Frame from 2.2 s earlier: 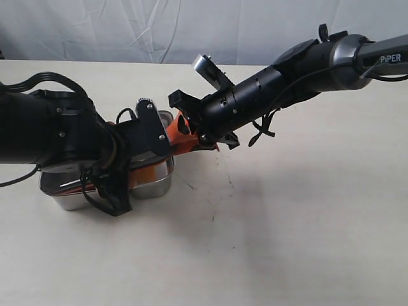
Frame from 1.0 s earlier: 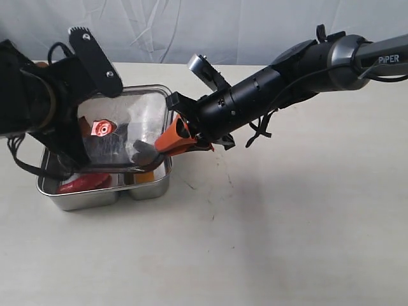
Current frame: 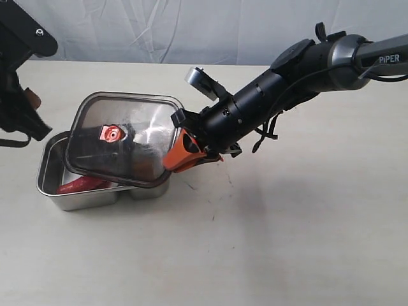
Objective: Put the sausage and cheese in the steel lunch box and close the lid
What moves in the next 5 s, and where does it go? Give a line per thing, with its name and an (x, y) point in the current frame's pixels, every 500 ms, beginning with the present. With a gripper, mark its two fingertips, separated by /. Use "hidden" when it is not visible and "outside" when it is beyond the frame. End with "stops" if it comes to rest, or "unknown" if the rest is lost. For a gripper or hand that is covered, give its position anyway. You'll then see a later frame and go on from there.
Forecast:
robot's left gripper: outside/(29, 107) outside/(35, 84) (15, 90)/(34, 89) (32, 85)/(41, 75) (59, 104)/(67, 95) (79, 109)/(86, 101) (78, 111)/(85, 103) (64, 103)/(74, 96) (69, 96)/(77, 90) (75, 98)/(84, 94) (88, 107)/(97, 102)
robot's right gripper: (163, 166)/(170, 169) (168, 168)/(172, 169) (169, 169)/(172, 170) (169, 172)/(172, 173) (170, 176)/(173, 177) (170, 176)/(173, 177) (170, 173)/(173, 174) (170, 164)/(173, 165) (169, 165)/(172, 166) (168, 169)/(171, 170) (167, 169)/(171, 170)

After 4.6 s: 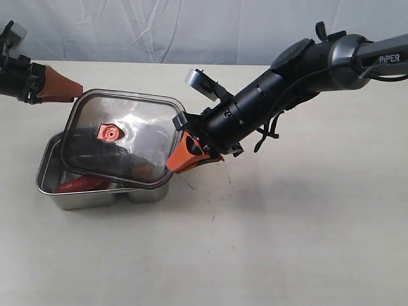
transparent lid with orange valve: (122, 138) (123, 140) (123, 138) (119, 131) (117, 130) (117, 133) (113, 131) (108, 129) (100, 120) (104, 125) (108, 129)
robot's left gripper: (78, 101)/(86, 95) (89, 108)/(98, 102) (93, 109)/(98, 106) (86, 94)/(92, 91) (70, 92)/(71, 92) (67, 99)/(67, 99) (52, 102)/(64, 92) (65, 114)/(76, 104) (48, 99)/(63, 90) (46, 102)/(61, 93) (45, 104)/(60, 95)
robot's right gripper: (168, 169)/(171, 170) (167, 169)/(171, 170) (168, 169)/(172, 170) (163, 159)/(167, 160) (165, 157)/(168, 158) (167, 153)/(170, 154) (163, 155)/(166, 156) (159, 150)/(161, 152) (152, 142)/(155, 143) (166, 158)/(169, 160) (154, 144)/(157, 146)

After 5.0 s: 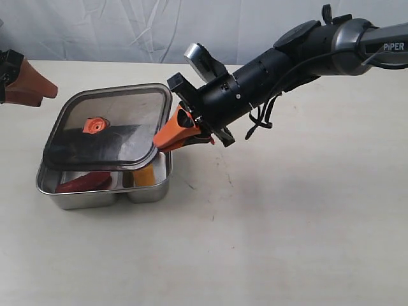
transparent lid with orange valve: (108, 129) (112, 138) (115, 146) (121, 148) stops
robot's left gripper: (45, 104)/(60, 95) (45, 104)/(60, 96) (45, 104)/(59, 97) (45, 103)/(60, 96) (45, 103)/(60, 96) (39, 102)/(39, 102) (36, 102)/(36, 102) (35, 101)/(35, 101) (33, 99)/(33, 99) (33, 99)/(33, 98) (35, 96)/(35, 96)
robot's right gripper: (154, 144)/(157, 146) (157, 153)/(159, 155) (160, 166)/(163, 167) (164, 175)/(179, 182) (207, 136)/(220, 145) (204, 156)/(204, 156) (198, 140)/(198, 140) (194, 126)/(194, 126) (158, 80)/(159, 80) (129, 105)/(129, 105) (129, 107)/(129, 107)

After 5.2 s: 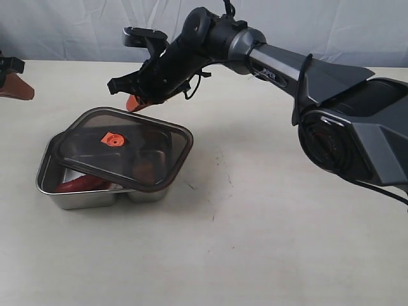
transparent lid with orange valve: (124, 149) (123, 149) (120, 151) (111, 159) (111, 159) (110, 160) (108, 160) stops
robot's left gripper: (34, 96)/(35, 96) (34, 95)/(34, 95) (34, 95)/(34, 95) (34, 95)/(34, 95) (34, 95)/(34, 95) (33, 95)/(33, 95) (33, 95)/(33, 95) (35, 97)/(35, 97) (42, 91)/(42, 91) (81, 91)/(81, 91) (89, 100)/(89, 100)
robot's right gripper: (127, 108)/(127, 108) (122, 96)/(123, 96) (120, 107)/(120, 107) (101, 114)/(102, 114) (145, 109)/(145, 109) (201, 85)/(201, 84) (188, 144)/(188, 144) (183, 147)/(184, 147) (179, 129)/(179, 129) (158, 201)/(158, 201) (166, 222)/(166, 222)

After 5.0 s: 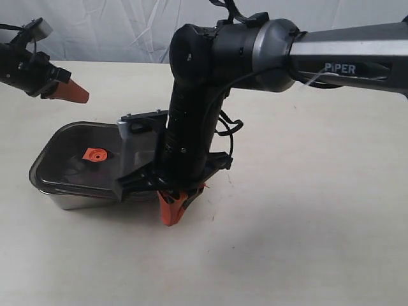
transparent lid with orange valve: (105, 161) (105, 161) (105, 161) (108, 159) (112, 157) (112, 156) (112, 155) (110, 154) stops
robot's left gripper: (89, 100)/(89, 100) (88, 107)/(88, 107) (89, 121)/(90, 121) (85, 126)/(85, 126) (85, 129)/(85, 129) (66, 117)/(66, 117) (56, 113)/(56, 113) (55, 113)/(55, 113) (55, 113)/(55, 113) (46, 111)/(46, 111) (46, 111)/(46, 111)
robot's right gripper: (166, 222)/(166, 222) (162, 219)/(162, 219) (158, 221)/(158, 221) (160, 211)/(161, 211) (175, 194)/(175, 194) (201, 154)/(201, 154) (185, 120)/(186, 120) (183, 130)/(184, 130) (169, 116)/(169, 116) (164, 111)/(164, 111) (175, 115)/(175, 114)

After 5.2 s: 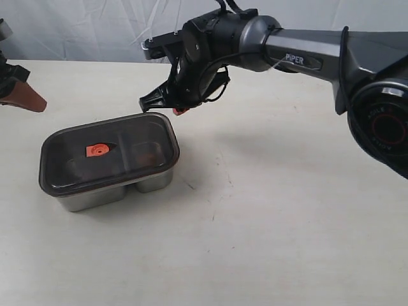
robot's left gripper: (47, 110)/(47, 110) (63, 121)/(63, 121) (74, 156)/(75, 156) (68, 161)/(68, 161) (68, 162)/(68, 162) (75, 171)/(75, 171) (77, 173)/(78, 172) (61, 158)/(61, 158) (20, 58)/(20, 58) outside outside
robot's right gripper: (177, 111)/(177, 111) (162, 110)/(162, 110) (158, 135)/(159, 135) (151, 143)/(152, 143) (149, 149)/(149, 149) (147, 150)/(147, 150) (146, 154)/(146, 154) (150, 140)/(150, 140) (183, 57)/(183, 57) (229, 68)/(230, 68) (261, 128)/(261, 128)

